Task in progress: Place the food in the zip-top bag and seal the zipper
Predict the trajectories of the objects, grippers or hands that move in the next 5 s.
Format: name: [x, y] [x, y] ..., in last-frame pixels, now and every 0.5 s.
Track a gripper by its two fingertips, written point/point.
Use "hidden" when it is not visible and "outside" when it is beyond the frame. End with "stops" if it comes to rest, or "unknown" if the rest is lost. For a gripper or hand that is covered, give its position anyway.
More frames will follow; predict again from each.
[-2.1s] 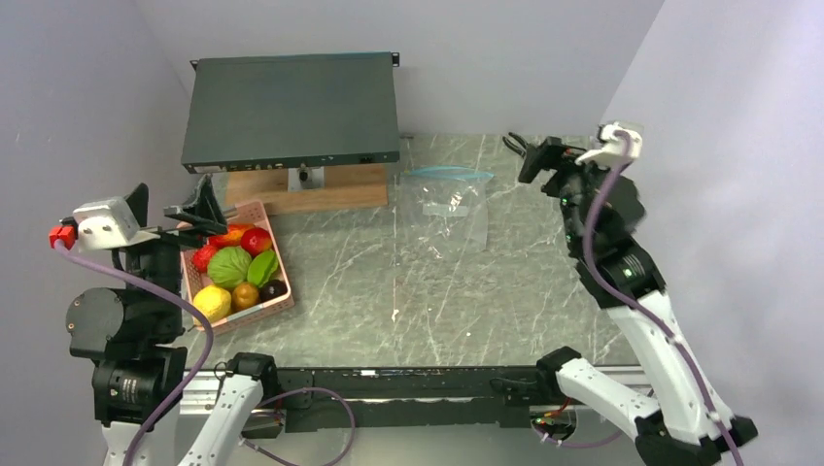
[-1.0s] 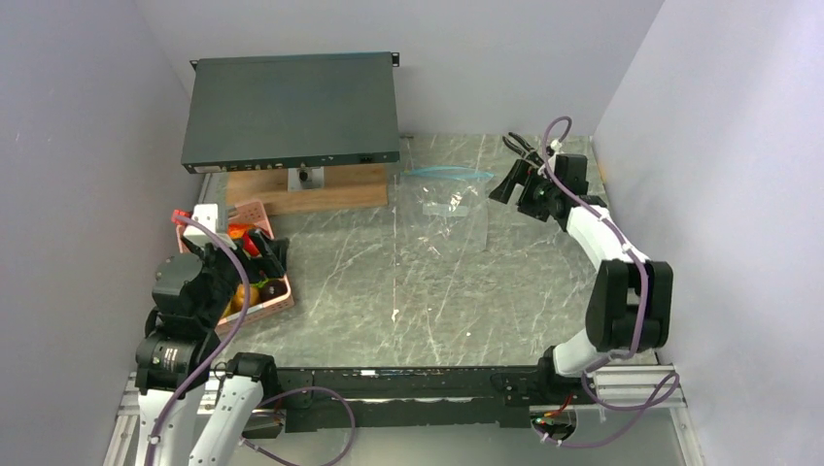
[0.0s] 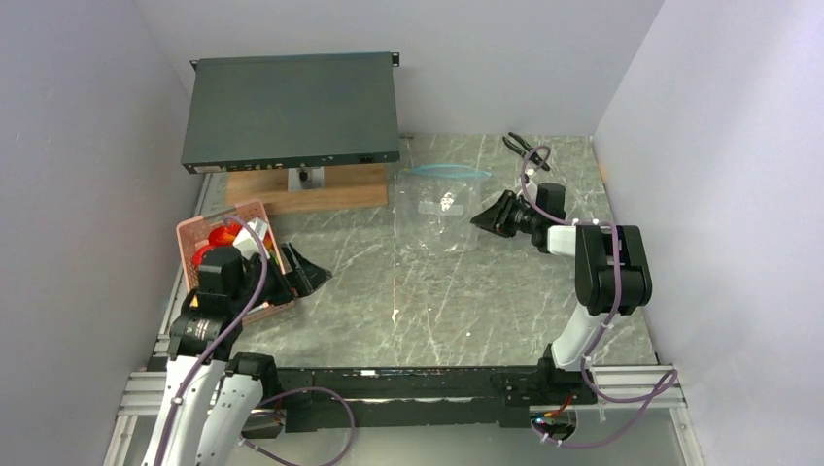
clear zip-top bag with blue zipper: [440, 210] [439, 206] [440, 231] [424, 262] [411, 287] [411, 293] [416, 295] [417, 295] [408, 294] [409, 296] [413, 299]
robot's left gripper: [302, 281]/[329, 273] [306, 285]/[331, 276] [305, 288]/[330, 279] [254, 282]/[288, 271] [306, 279]/[332, 274] [388, 266]/[408, 270] [436, 285]/[456, 299] [428, 295]/[428, 295] [406, 270]/[406, 270] [391, 268]/[399, 271] [369, 263]/[400, 272]
robot's right gripper: [472, 220]/[476, 223] [463, 220]/[463, 220] [450, 222]/[450, 221] [390, 319]/[390, 319] [391, 339]/[391, 338] [389, 340]/[389, 340] [393, 338]/[393, 338] [393, 346]/[399, 328] [404, 330]/[433, 305] [451, 274]/[484, 273] [453, 266]/[468, 280]

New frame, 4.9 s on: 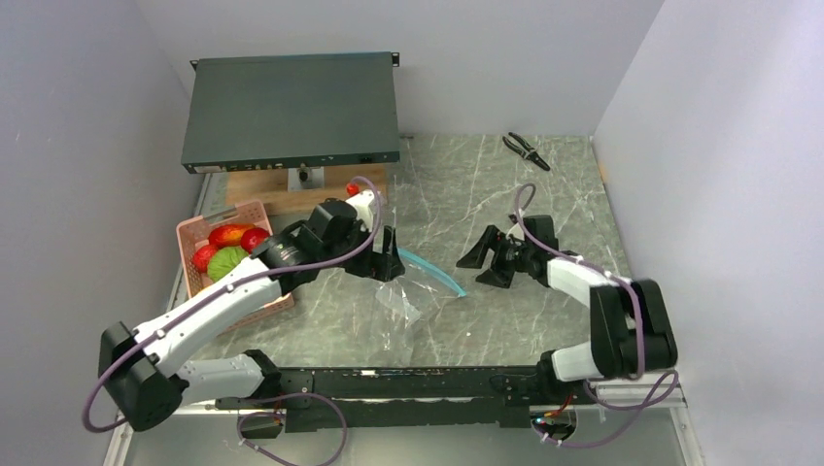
clear zip-top bag with blue zipper: [413, 299] [407, 304] [392, 315] [390, 317] [382, 315] [369, 315] [417, 259] [473, 215] [429, 247] [418, 254] [416, 255]
robot's left gripper: [372, 261]/[403, 270] [367, 274]/[397, 282] [368, 276]/[398, 286] [372, 281]/[401, 291] [372, 282]/[401, 292] [369, 280]/[399, 291] [348, 275]/[380, 283] [336, 272]/[369, 272] [345, 297]/[369, 291] [368, 275]/[391, 264] [383, 265]/[396, 259]
robot's right gripper: [458, 263]/[476, 277] [447, 269]/[453, 277] [426, 283]/[430, 289] [426, 277]/[432, 283] [407, 284]/[410, 287] [394, 285]/[394, 286] [433, 239]/[433, 240] [437, 221]/[437, 221] [406, 282]/[406, 282] [398, 277]/[398, 277] [396, 279]/[396, 279]

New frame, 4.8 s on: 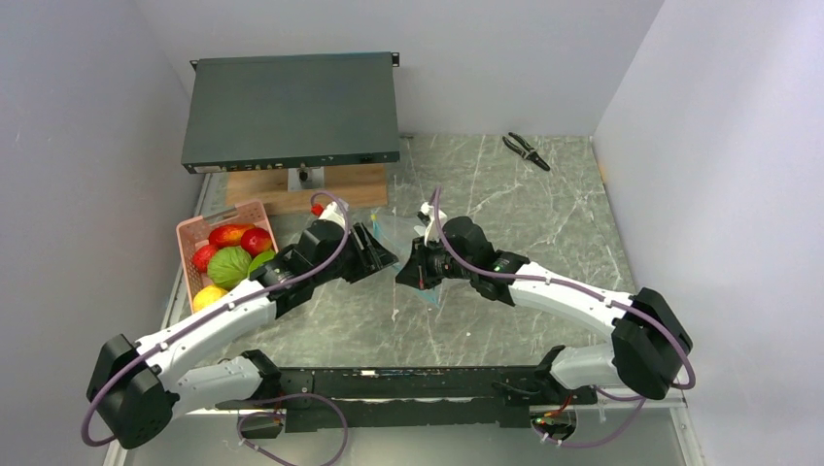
clear zip-top bag with blue zipper: [417, 254] [415, 259] [414, 265] [415, 273] [412, 273] stops
robot's left gripper: [380, 265]/[395, 258] [390, 264]/[392, 263] [386, 267]/[386, 267] [385, 270]/[385, 270] [383, 272]/[383, 272] [382, 273]/[382, 273] [371, 283]/[372, 283] [349, 276]/[375, 278] [279, 285]/[316, 275] [214, 294]/[253, 272] [192, 312]/[224, 283]
robot's right gripper: [396, 279]/[396, 279] [394, 284]/[395, 284] [383, 271]/[405, 260] [384, 265]/[417, 248] [399, 269]/[421, 257] [409, 261]/[409, 261] [416, 256]/[416, 256] [408, 261]/[408, 261] stops

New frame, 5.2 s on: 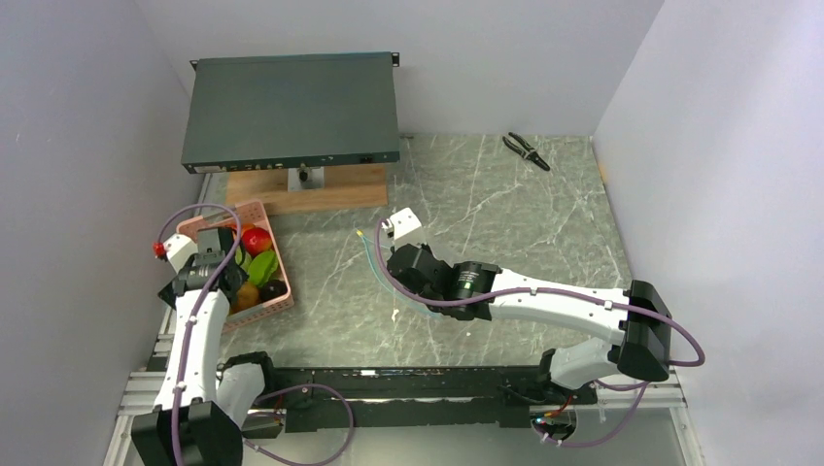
yellow lemon: hidden hidden hidden [257, 255] [338, 248] [390, 268] [399, 267] [389, 264] [401, 271] [433, 283] [433, 280]
robot's left gripper: [194, 317]/[224, 287] [197, 316]/[222, 288] [198, 303]/[224, 276] [257, 253]/[283, 241] [348, 250]/[357, 266] [398, 266]/[402, 285] [393, 264]/[406, 274] [374, 260]/[396, 266] [368, 261]/[395, 266] [363, 258]/[389, 268] [293, 246]/[329, 256]

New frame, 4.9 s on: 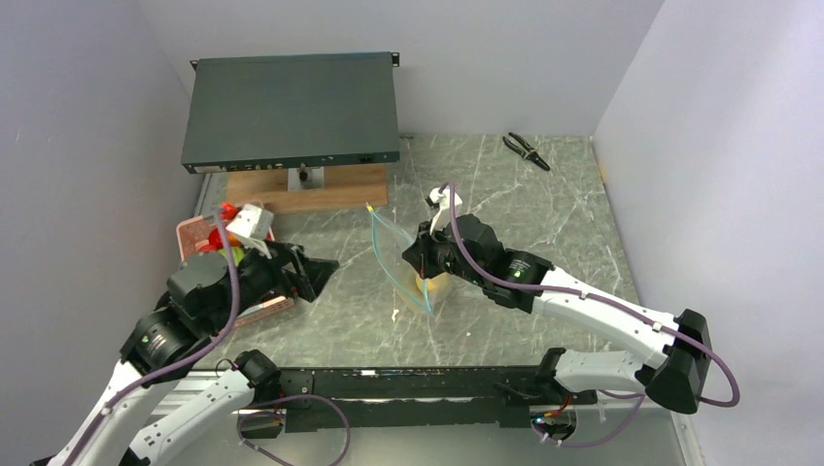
orange-brown potato: hidden hidden hidden [245, 296] [245, 296] [245, 296] hidden hidden [334, 240] [379, 262] [380, 284]
robot's left gripper: [304, 247]/[338, 260] [240, 278]/[283, 268] [233, 301]/[270, 282] [228, 298]/[259, 280] [229, 300]/[257, 285] [235, 298]/[252, 289] [238, 294]/[256, 285] [240, 265]/[258, 256] [318, 236]/[327, 238] [382, 246]/[388, 252] [378, 247]/[378, 247]

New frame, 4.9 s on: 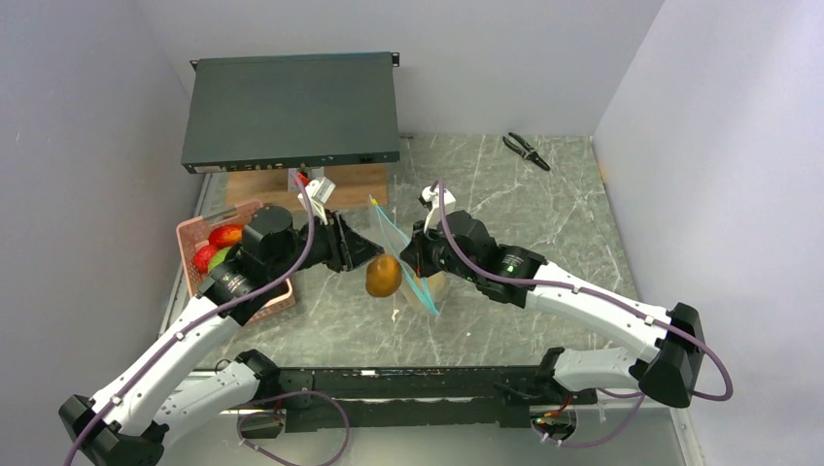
clear zip-top bag with blue zipper: [413, 260] [419, 252] [422, 251] [423, 255] [424, 259] [424, 262] [421, 267] [420, 277] [421, 277] [415, 280] [412, 281]
orange-brown potato: [384, 275] [366, 322] [356, 347] [356, 350] [353, 354] [349, 356] [359, 325] [385, 276] [393, 262] [377, 277] [372, 278]
robot's left gripper: [376, 247]/[381, 249] [357, 251]/[375, 252] [350, 328]/[380, 333] [345, 333]/[379, 348] [341, 340]/[376, 356] [340, 349]/[367, 360] [347, 317]/[376, 327] [377, 265]/[402, 273] [384, 255]/[409, 259] [366, 272]/[393, 268] [362, 276]/[387, 260]
robot's right gripper: [402, 254]/[402, 254] [415, 246]/[415, 245] [424, 243]/[424, 243] [424, 247]/[425, 247] [423, 251]/[424, 251] [422, 256]/[422, 256] [416, 261]/[416, 261] [406, 270]/[406, 270] [404, 267]/[404, 267] [405, 259]/[405, 259] [395, 260]/[395, 260]

